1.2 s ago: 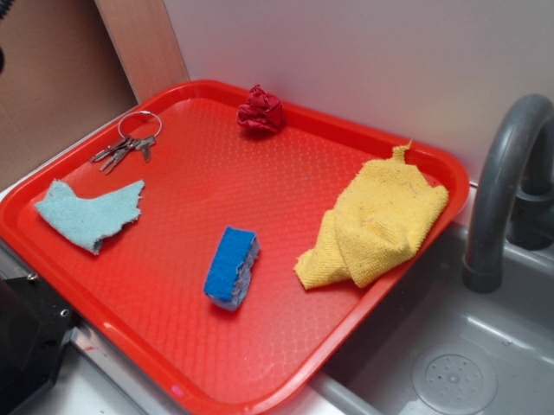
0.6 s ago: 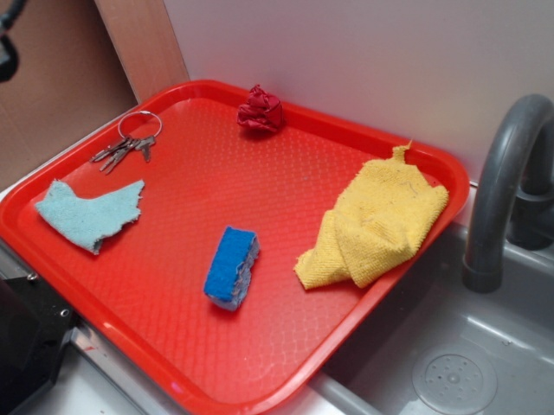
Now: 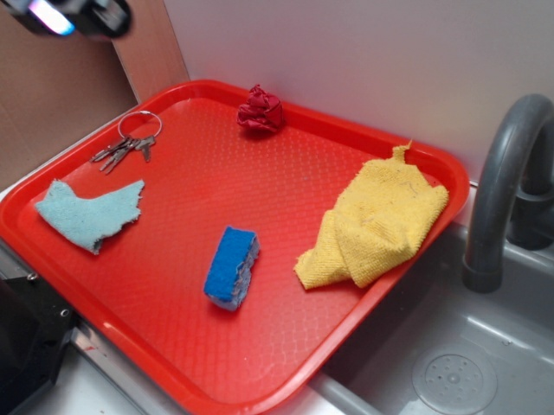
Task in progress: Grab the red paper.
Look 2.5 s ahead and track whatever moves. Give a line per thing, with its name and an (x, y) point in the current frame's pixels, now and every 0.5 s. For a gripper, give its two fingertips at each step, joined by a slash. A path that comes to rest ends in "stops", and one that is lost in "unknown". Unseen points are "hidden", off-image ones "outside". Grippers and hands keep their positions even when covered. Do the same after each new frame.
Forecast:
crumpled red paper: (260, 111) (260, 111) (260, 111) hidden (259, 113) (163, 76)
black robot gripper: (61, 25)/(117, 23) (154, 61)/(205, 61) (215, 99)/(267, 112) (233, 115)/(284, 130) (238, 118)/(278, 128) (133, 69)/(178, 77)

